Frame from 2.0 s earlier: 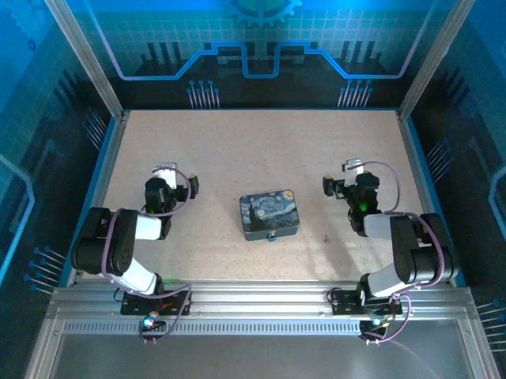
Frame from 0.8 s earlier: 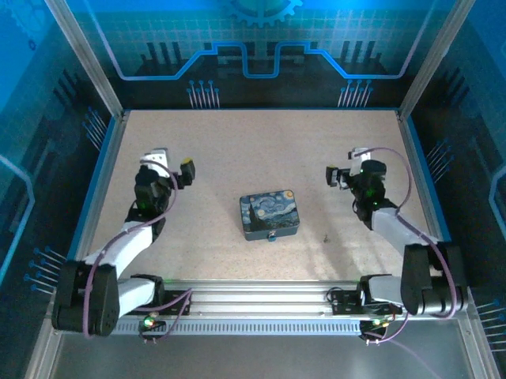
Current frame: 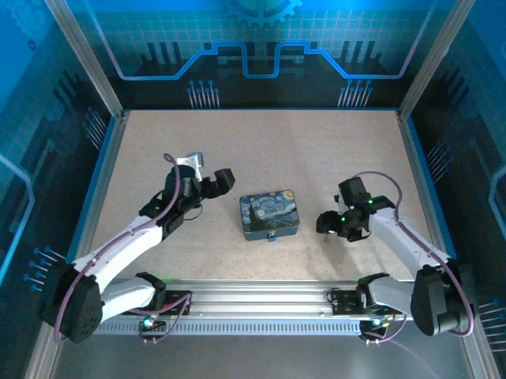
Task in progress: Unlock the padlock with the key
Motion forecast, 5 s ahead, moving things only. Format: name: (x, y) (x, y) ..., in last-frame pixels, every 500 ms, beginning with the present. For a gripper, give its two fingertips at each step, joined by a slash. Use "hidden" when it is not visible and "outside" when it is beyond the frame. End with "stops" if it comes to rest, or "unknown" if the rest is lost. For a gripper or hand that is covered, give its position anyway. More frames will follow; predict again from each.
small metal key: (326, 238) (326, 238) (326, 238) (325, 236) (325, 235) hidden (294, 194) (268, 178) (262, 176) stops
robot's left gripper: (207, 179)/(230, 173) (214, 175)/(237, 170) (214, 175)/(237, 169) (214, 175)/(237, 169) (214, 175)/(237, 170) (227, 173)/(246, 165) (251, 179)/(259, 159) (265, 181)/(262, 158) (268, 174)/(263, 159) (265, 170)/(263, 164) (263, 168)/(263, 167)
robot's right gripper: (321, 229)/(340, 233) (324, 241)/(333, 243) (325, 242)/(332, 243) (326, 241)/(328, 241) (329, 236)/(329, 236) (321, 207)/(321, 207) (296, 192)/(296, 192) (271, 178)/(271, 178) (264, 177)/(264, 177) (266, 175)/(266, 175) (266, 177)/(269, 175)

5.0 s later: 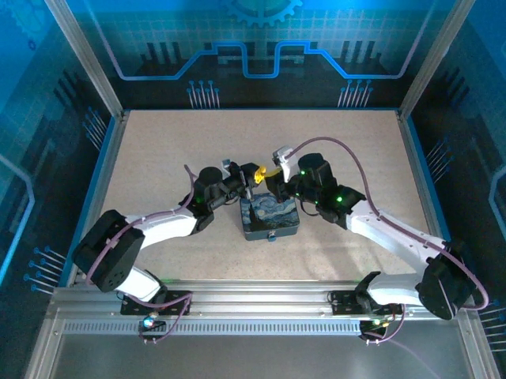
small metal key: (264, 174) (263, 170) (263, 166) (263, 164) (263, 164) (262, 164) (262, 164) (261, 164) (261, 164) (261, 164) (272, 166)
robot's left gripper: (264, 168)/(263, 167) (261, 150)/(262, 149) (265, 149)/(265, 149) (265, 149)/(265, 149) (264, 148)/(265, 148) (265, 148)/(265, 148) (264, 148)/(265, 148) (264, 148)/(265, 148) (264, 148)/(265, 148) (264, 149)/(264, 149) (242, 149)/(257, 150)
robot's right gripper: (266, 177)/(268, 176) (281, 172)/(289, 167) (276, 163)/(278, 158) (265, 162)/(267, 158) (263, 162)/(264, 159) (264, 164)/(266, 160) (264, 164)/(265, 161) (263, 164)/(263, 162) (261, 164)/(261, 163) (261, 164)/(261, 164) (278, 167)/(278, 167)

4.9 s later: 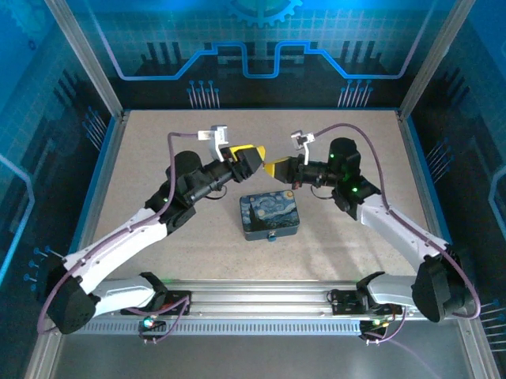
small metal key: (263, 164) (305, 172) (315, 177) (316, 177) (317, 178) (314, 182) (300, 186) (276, 182) (266, 176) (265, 174) (266, 172)
small blue padlock: (272, 237) (272, 237) (272, 237) (265, 230) (257, 223) (251, 214) (249, 209) (249, 209) (249, 209) hidden hidden
Starry Night tin box: (270, 215) (270, 215) (270, 215) (267, 210) (264, 204) (262, 196) stops
robot's left gripper: (253, 147)/(263, 149) (238, 175)/(257, 174) (250, 207)/(269, 203) (250, 211)/(271, 205) (244, 196)/(265, 191) (249, 173)/(270, 170) (238, 170)/(260, 169) (223, 205)/(243, 204) (224, 210)/(242, 208) (231, 213)/(248, 212) (237, 213)/(252, 215)
robot's right gripper: (267, 167)/(267, 167) (303, 175)/(303, 175) (318, 181)/(318, 181) (319, 181)/(319, 181) (319, 182)/(319, 182) (319, 184)/(319, 184) (302, 191)/(302, 191) (277, 184)/(277, 184) (264, 179)/(264, 179) (265, 179)/(265, 179) (267, 174)/(267, 174)

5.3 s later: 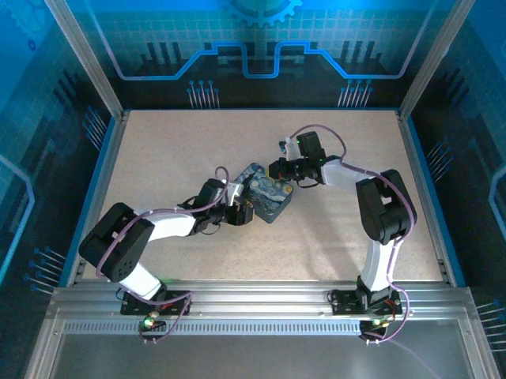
small metal key: (266, 171) (266, 171) (266, 171) (266, 171) (266, 171) (268, 167) (273, 188) (279, 216) (270, 212) stops
robot's left gripper: (240, 210)/(252, 213) (243, 207)/(253, 211) (247, 209)/(256, 213) (251, 209)/(257, 212) (253, 210)/(260, 213) (255, 210)/(260, 212) (257, 211)/(261, 212) (259, 211)/(263, 210) stops
robot's right gripper: (268, 173)/(268, 173) (267, 173)/(267, 173) (267, 173)/(267, 173) (267, 173)/(267, 173) (267, 173)/(267, 173) (269, 169)/(269, 169) (283, 189)/(283, 189) (279, 220)/(279, 220) (275, 217)/(275, 217) stops

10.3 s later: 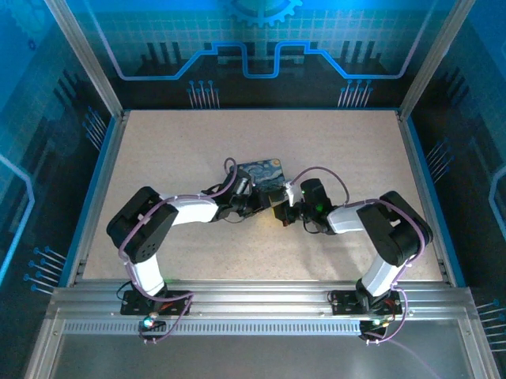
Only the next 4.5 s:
robot's left gripper: (266, 207)/(270, 205) (263, 209)/(272, 204) (247, 213)/(256, 205) (245, 210)/(251, 201) (247, 208)/(252, 199) (250, 210)/(255, 202) (256, 208)/(261, 200) (258, 206)/(262, 199) (260, 204)/(263, 197) (262, 201)/(263, 198)

